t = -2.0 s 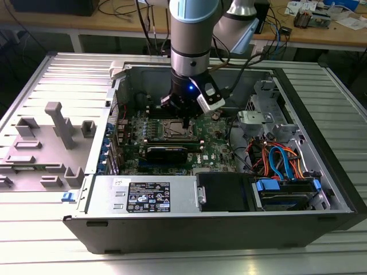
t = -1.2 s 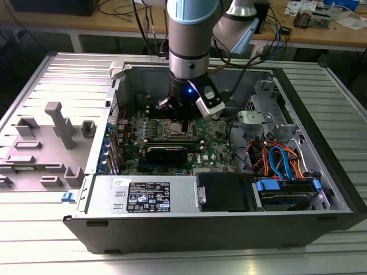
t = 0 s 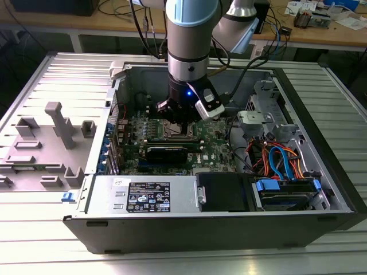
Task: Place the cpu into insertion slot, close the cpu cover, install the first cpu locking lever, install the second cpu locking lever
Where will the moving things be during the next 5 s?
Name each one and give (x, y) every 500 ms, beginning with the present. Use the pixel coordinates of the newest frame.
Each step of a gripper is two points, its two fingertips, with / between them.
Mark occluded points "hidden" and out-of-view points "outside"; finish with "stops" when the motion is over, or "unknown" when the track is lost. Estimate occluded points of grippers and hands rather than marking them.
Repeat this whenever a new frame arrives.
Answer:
gripper: (184, 131)/(184, 131) (184, 131)/(184, 131) (182, 131)/(182, 131) (179, 131)/(179, 131) (178, 131)/(178, 131) (178, 131)/(178, 131) (178, 131)/(177, 131) (178, 131)/(177, 131) (176, 131)/(176, 131) stops

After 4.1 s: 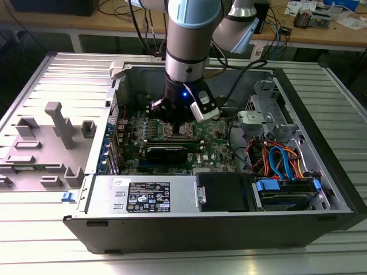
gripper: (176, 131)/(175, 131) (175, 131)/(174, 131) (175, 132)/(174, 132) (174, 133)/(174, 133) (173, 133)/(173, 133) (171, 134)/(171, 134) (168, 136)/(168, 136) (166, 137)/(166, 137) (164, 137)/(164, 137) stops

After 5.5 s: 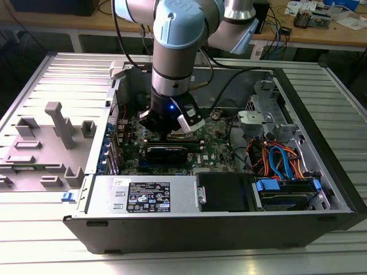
gripper: (163, 138)/(163, 138) (162, 139)/(162, 139) (163, 138)/(162, 138) (162, 138)/(162, 138) (162, 138)/(162, 138) (162, 137)/(162, 137) (162, 133)/(162, 133) (162, 127)/(162, 127) (166, 121)/(166, 121) (168, 121)/(168, 121) (171, 125)/(171, 125)

